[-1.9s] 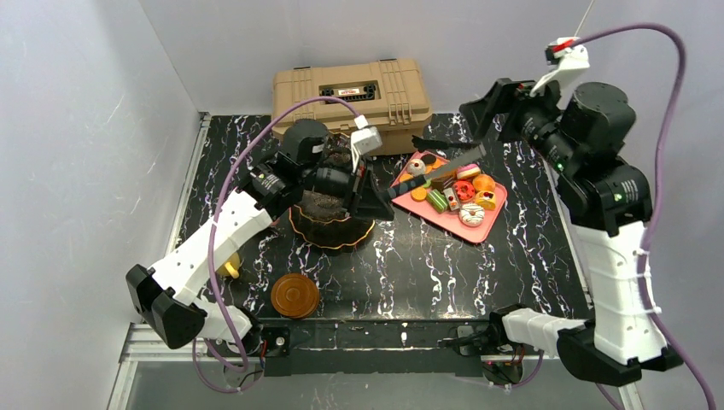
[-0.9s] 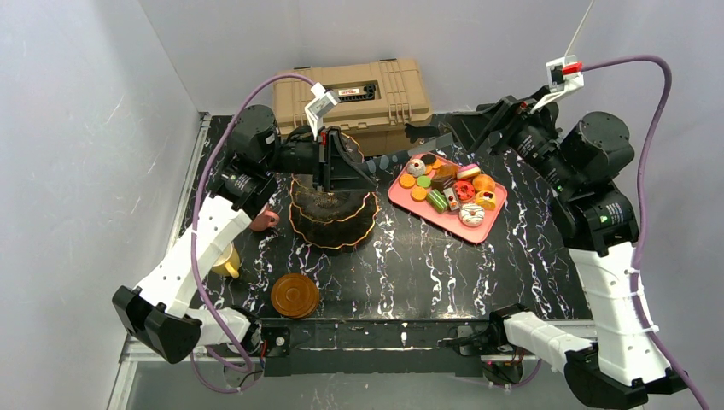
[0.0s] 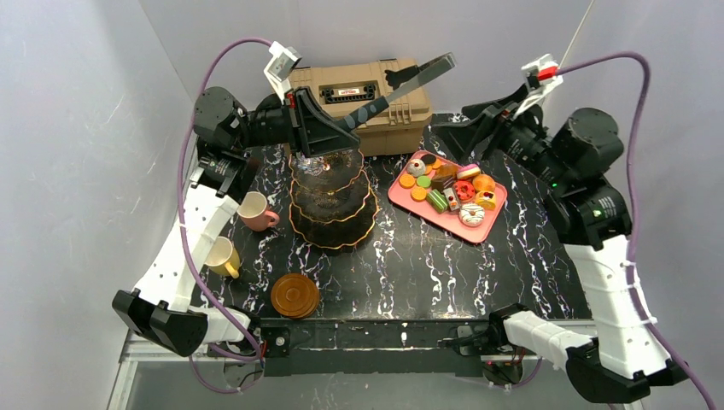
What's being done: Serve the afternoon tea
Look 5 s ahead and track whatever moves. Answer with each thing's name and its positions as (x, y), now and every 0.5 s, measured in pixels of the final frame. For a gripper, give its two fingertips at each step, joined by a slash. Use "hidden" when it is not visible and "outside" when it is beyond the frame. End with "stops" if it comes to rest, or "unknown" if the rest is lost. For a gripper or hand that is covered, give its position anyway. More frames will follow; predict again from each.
black-tipped metal tongs: (397, 89) (397, 87) (398, 96) (398, 103) (398, 109) (399, 114) (401, 115) (405, 117) (404, 106) stops
robot's left gripper: (361, 141)/(361, 142) (361, 137)/(361, 137) (363, 141)/(363, 141) (363, 147)/(359, 158) (365, 141)/(364, 150) (369, 155)/(369, 158) (370, 164)/(370, 165) (370, 165)/(370, 166) (367, 162)/(367, 163) (362, 164)/(361, 165) (361, 167)/(361, 168)
robot's right gripper: (433, 124)/(461, 108) (402, 100)/(421, 86) (400, 79)/(409, 72) (399, 87)/(400, 86) (402, 93)/(403, 92) (401, 96)/(402, 95) (396, 95)/(397, 94) (387, 106)/(388, 105) (391, 124)/(404, 111) (420, 125)/(440, 86) (407, 112)/(423, 77)

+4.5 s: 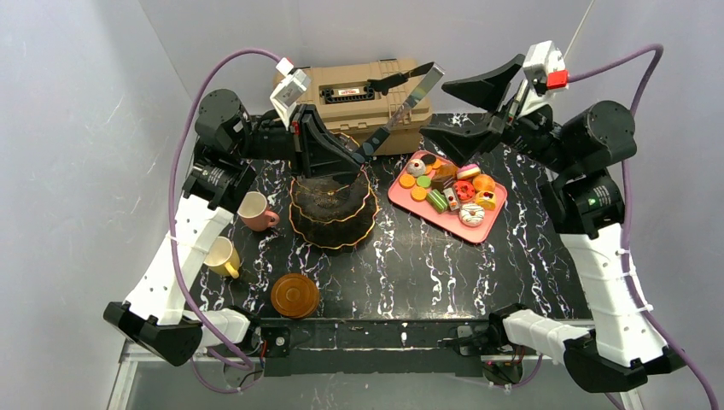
black-tipped metal tongs: (399, 104) (401, 108) (402, 107) (402, 104) (402, 104) (398, 111) (394, 118) (393, 121) stops
robot's right gripper: (420, 124)/(441, 85) (407, 112)/(422, 76) (408, 126)/(410, 87) (396, 107)/(407, 78) (392, 110)/(400, 76) (374, 134)/(373, 97) (372, 150)/(367, 114) (370, 159)/(361, 123) (371, 162)/(362, 126) (366, 150)/(360, 119) (355, 146)/(356, 120)

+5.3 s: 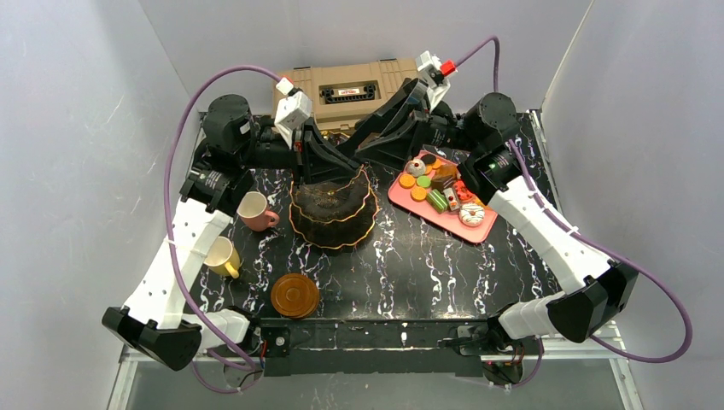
black-tipped metal tongs: (386, 123) (382, 126) (382, 130) (385, 121) (390, 107) (390, 111) (390, 110) (389, 109) (390, 111) (403, 126) (427, 154)
robot's left gripper: (356, 167)/(356, 168) (355, 170)/(355, 172) (352, 160)/(353, 178) (344, 130)/(359, 166) (366, 116)/(383, 149) (362, 112)/(379, 144) (364, 117)/(374, 134) (361, 114)/(370, 131) (357, 112)/(373, 142) (341, 117)/(367, 159) (295, 114)/(331, 152)
robot's right gripper: (354, 152)/(353, 127) (354, 155)/(352, 134) (358, 155)/(358, 140) (364, 125)/(373, 114) (368, 110)/(378, 102) (361, 122)/(369, 113) (360, 121)/(368, 112) (359, 122)/(369, 114) (361, 119)/(368, 113) (388, 127)/(403, 122) (407, 150)/(432, 145)

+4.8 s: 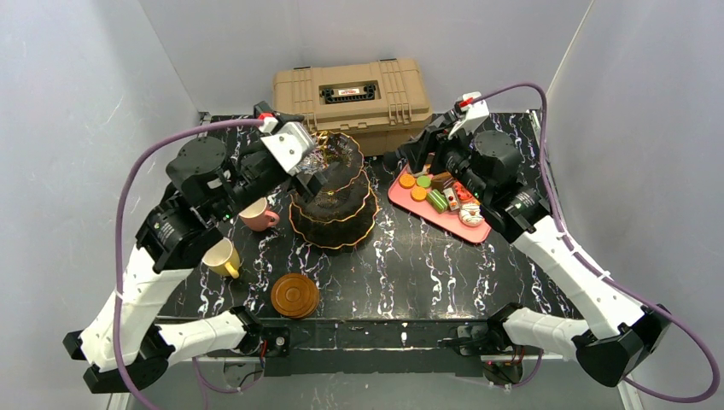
black-tipped metal tongs: (421, 147) (440, 169) (447, 184) (450, 190) (451, 190) (451, 190) (451, 181) (433, 162) (397, 156) (384, 159) (381, 160)
chocolate layer cake slice: (451, 198) (451, 198) hidden hidden hidden hidden hidden (419, 181) (374, 181) (358, 185) (350, 189)
robot's left gripper: (306, 118)/(339, 160) (261, 114)/(301, 138) (234, 137)/(270, 141) (232, 143)/(266, 143) stops
robot's right gripper: (402, 144)/(426, 139) (423, 162)/(449, 158) (438, 173)/(464, 170) (446, 183)/(468, 180) (441, 180)/(463, 177) (446, 180)/(464, 178) (442, 179)/(459, 177) (423, 147)/(439, 146) (380, 150)/(391, 152) (370, 150)/(380, 154) (371, 155)/(382, 159)

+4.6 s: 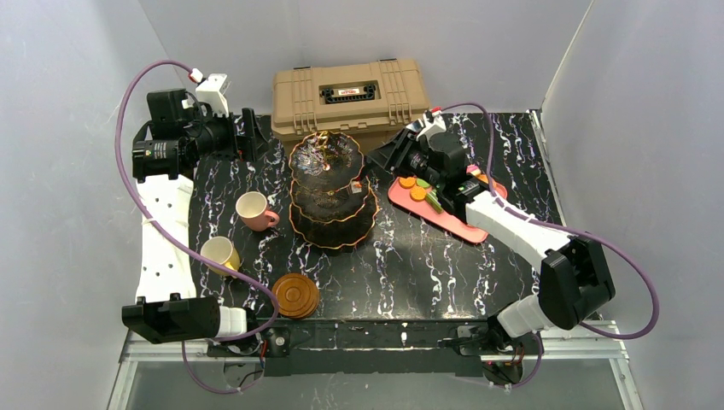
black-tipped metal tongs: (382, 160) (381, 160) (389, 156) (447, 149) (481, 158) stops
chocolate layer cake slice: (355, 187) (348, 190) (342, 192) stops
robot's right gripper: (369, 152)/(380, 156) (371, 155)/(383, 159) (372, 152)/(386, 156) (452, 135)/(466, 141) (481, 154)/(495, 160) (482, 158)/(499, 167) (482, 157)/(498, 168) (481, 153)/(496, 165) (482, 154)/(495, 164) (485, 149)/(497, 157) (476, 150)/(488, 158)

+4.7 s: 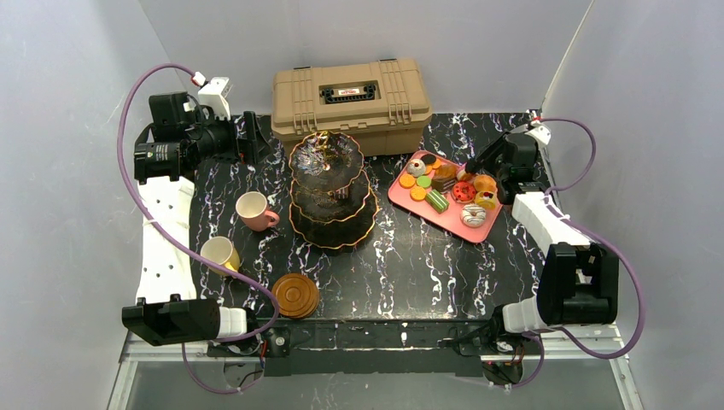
black-tipped metal tongs: (481, 163) (477, 163) (473, 162) (470, 163) (468, 165) (466, 163) (454, 158) (424, 169) (395, 199) stops
pink cake slice: (466, 172) (466, 172) (465, 172) (464, 173) hidden hidden (438, 166) (396, 178) (368, 213) stops
robot's left gripper: (240, 146)/(272, 149) (240, 146)/(272, 149) (239, 146)/(271, 149) (239, 146)/(270, 148) (238, 145)/(270, 148) (235, 144)/(267, 146) (227, 148)/(261, 151) (233, 152)/(265, 155) (239, 158)/(269, 163) stops
robot's right gripper: (483, 149)/(494, 158) (475, 150)/(487, 158) (475, 147)/(491, 159) (475, 150)/(492, 162) (472, 151)/(488, 163) (475, 149)/(490, 160) (459, 138)/(473, 148) (415, 166)/(428, 173) (393, 195)/(404, 201) stops

